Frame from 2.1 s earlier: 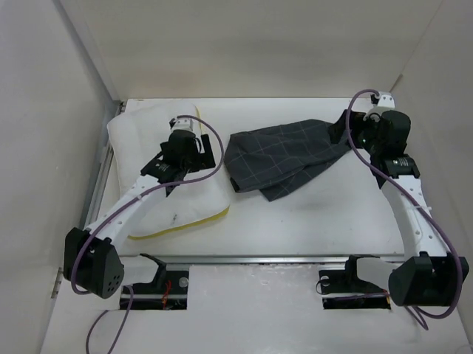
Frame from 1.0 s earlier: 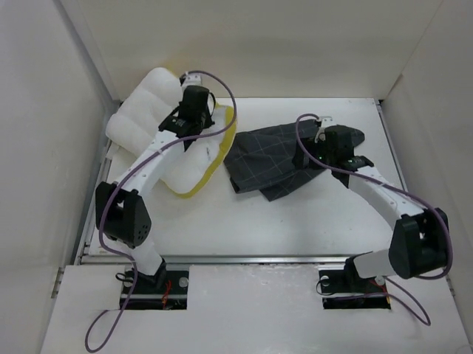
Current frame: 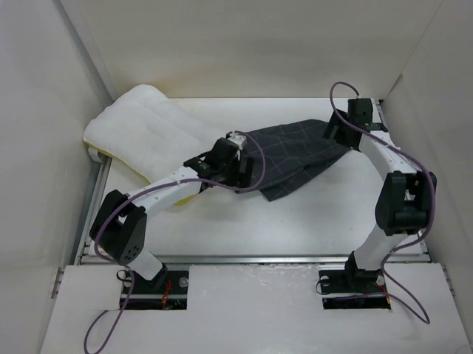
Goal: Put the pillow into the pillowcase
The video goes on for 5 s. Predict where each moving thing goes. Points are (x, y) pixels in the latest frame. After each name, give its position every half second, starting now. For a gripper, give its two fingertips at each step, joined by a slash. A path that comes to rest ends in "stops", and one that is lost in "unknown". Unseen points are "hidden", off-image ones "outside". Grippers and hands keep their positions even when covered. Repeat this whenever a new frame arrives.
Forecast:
white pillow with yellow trim: (159, 144) (159, 144) (159, 144) (159, 144) (159, 144) (159, 144) (160, 144) (175, 148) (199, 156) (203, 158) (212, 155)
dark grey checked pillowcase: (285, 155) (285, 155) (290, 135) (303, 89) (297, 125) (295, 138) (294, 138) (300, 138) (311, 138) (315, 138) (318, 136)
robot's left gripper: (224, 176)/(249, 183) (244, 187)/(247, 188) (255, 147)/(256, 148) (231, 45)/(233, 46) (260, 182)/(278, 199) (193, 124)/(220, 124) (163, 152)/(188, 148) (188, 153)/(190, 152) (205, 151)/(207, 150) (217, 165)/(218, 165) (224, 155)/(225, 155)
robot's right gripper: (329, 137)/(352, 146) (338, 138)/(359, 147) (344, 137)/(344, 137) (376, 29)/(376, 29) (356, 133)/(372, 142) (312, 128)/(336, 128) (253, 174)/(272, 165) (255, 159)/(262, 157) (295, 165)/(295, 165) (293, 154)/(293, 154) (291, 154)/(291, 154)

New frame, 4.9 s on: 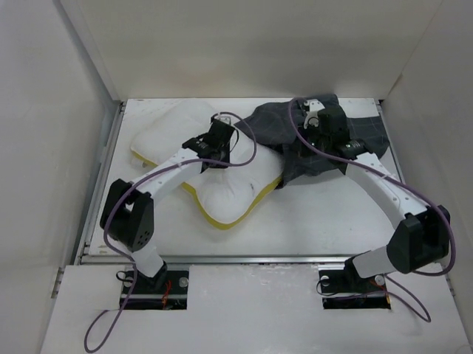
white pillow with yellow trim: (211, 159) (219, 137) (229, 141) (225, 141) (224, 141) (223, 142) stops
dark grey checked pillowcase: (317, 135) (325, 143) (327, 150) (328, 153) (329, 154) (329, 154) (328, 153) (325, 152) stops
robot's left gripper: (222, 163)/(223, 163) (234, 130)/(235, 130) (254, 139)/(255, 138) (249, 134)/(250, 133) (231, 134)/(257, 135) (250, 134)/(265, 154) (261, 146)/(262, 147) (254, 130)/(255, 131) (257, 135)/(258, 135) (235, 131)/(257, 148) (237, 168)/(251, 190)
robot's right gripper: (291, 147)/(291, 147) (290, 161)/(290, 161) (271, 152)/(271, 152) (278, 189)/(281, 187) (290, 148)/(307, 145) (278, 136)/(294, 134) (283, 140)/(283, 140) (260, 121)/(260, 121) (262, 144)/(277, 141) (279, 170)/(297, 164) (279, 180)/(294, 177)

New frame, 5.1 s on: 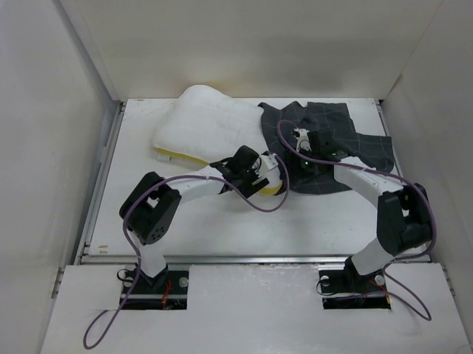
white pillow with yellow trim: (221, 139) (225, 131) (228, 129) (230, 131) (230, 132) (235, 135) (248, 143) (245, 159) (241, 167) (242, 163) (229, 155)
dark grey checked pillowcase: (325, 149) (329, 145) (330, 146) (328, 148) (328, 149) (331, 149) (340, 148) (338, 153) (336, 156) (336, 156) (313, 152)
robot's left gripper: (239, 170)/(249, 188) (251, 164)/(253, 165) (267, 154)/(268, 154) (232, 149)/(256, 162) (201, 128)/(226, 129) (223, 135)/(224, 135) (235, 138)/(237, 138) (221, 150)/(244, 157) (170, 150)/(195, 144) (193, 151)/(195, 150) (202, 123)/(204, 123)
robot's right gripper: (281, 177)/(291, 175) (286, 171)/(286, 171) (268, 160)/(268, 160) (268, 173)/(279, 169) (278, 141)/(293, 139) (280, 142)/(285, 142) (254, 128)/(254, 128) (282, 127)/(294, 125) (275, 140)/(291, 134) (282, 137)/(282, 137) (249, 119)/(249, 119)

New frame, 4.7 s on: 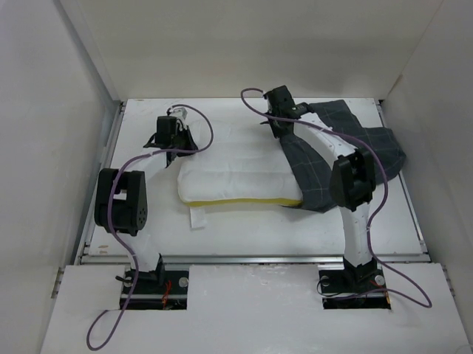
white pillow with yellow trim: (242, 161) (221, 151) (224, 171) (236, 181) (241, 181) (241, 181) (241, 171) (241, 167) (240, 161) (232, 156) (243, 155)
dark grey checked pillowcase: (337, 156) (299, 150) (298, 148) (309, 147) (314, 146) (314, 146) (312, 136) (311, 132) (311, 129) (306, 125) (320, 140)
robot's left gripper: (196, 148)/(198, 148) (194, 111)/(196, 112) (164, 158)/(187, 148) (174, 163)/(202, 158) (179, 145)/(209, 146) (254, 196)/(270, 218) (263, 179)/(264, 180) (264, 175)/(265, 176) (265, 166)/(266, 167) (255, 156)/(256, 157) (257, 158)/(259, 158)
robot's right gripper: (280, 133)/(280, 133) (226, 119)/(226, 119) (222, 149)/(225, 146) (248, 147)/(264, 138) (301, 150)/(324, 149) (316, 159)/(340, 161) (313, 175)/(336, 176) (305, 174)/(318, 175) (298, 166)/(298, 166) (264, 150)/(264, 150) (273, 180)/(273, 180)

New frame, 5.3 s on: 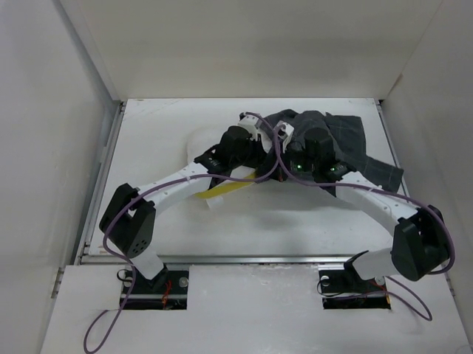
white pillow with yellow trim: (251, 155) (253, 155) (252, 158) (252, 159) (253, 154) (250, 156) (248, 169) (253, 178) (247, 165) (242, 154) (241, 150)
dark grey checked pillowcase: (330, 151) (331, 158) (328, 161) (326, 162) (318, 158) (302, 154) (305, 162) (318, 171) (302, 148) (290, 132) (289, 127)
robot's left gripper: (266, 156)/(268, 156) (243, 153)/(268, 156) (182, 145)/(206, 136) (187, 140)/(210, 135) (220, 137)/(221, 137) (223, 115)/(225, 116) (197, 162)/(214, 157) (187, 159)/(212, 153) (212, 165)/(237, 171) (223, 178)/(247, 191) (230, 178)/(232, 179)
robot's right gripper: (255, 172)/(255, 172) (252, 191)/(258, 181) (266, 141)/(288, 134) (264, 132)/(273, 130) (255, 116)/(255, 116) (220, 117)/(220, 117) (219, 146)/(226, 140) (261, 159)/(282, 152) (288, 184)/(310, 187) (279, 132)/(299, 132) (280, 182)/(300, 177)

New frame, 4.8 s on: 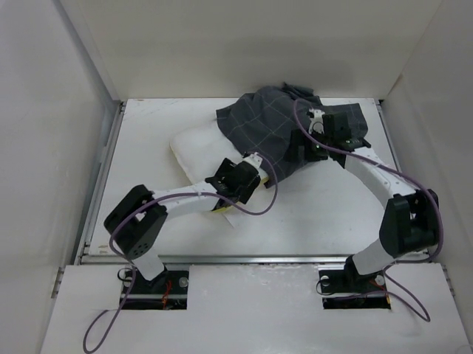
white pillow with yellow trim: (240, 151) (242, 148) (250, 147) (264, 149) (272, 155) (280, 161) (287, 167) (287, 166) (287, 172) (290, 147) (302, 146)
dark grey checked pillowcase: (287, 128) (291, 125) (301, 126) (321, 135) (330, 152) (340, 169) (348, 184) (348, 184) (341, 179) (318, 133) (322, 128)
robot's left gripper: (223, 179)/(241, 190) (235, 173)/(237, 174) (238, 171)/(240, 172) (256, 160)/(258, 161) (245, 167)/(268, 180) (222, 120)/(248, 122) (239, 127)/(261, 131) (258, 130)/(259, 130) (259, 133)/(260, 133) (256, 126)/(257, 126) (227, 154)/(251, 156)
robot's right gripper: (284, 157)/(304, 156) (266, 184)/(285, 177) (276, 166)/(276, 166) (262, 166)/(262, 166) (264, 190)/(273, 178) (284, 130)/(307, 127) (297, 116)/(316, 115) (305, 127)/(305, 127) (256, 113)/(256, 113) (238, 100)/(238, 100) (234, 132)/(251, 126)

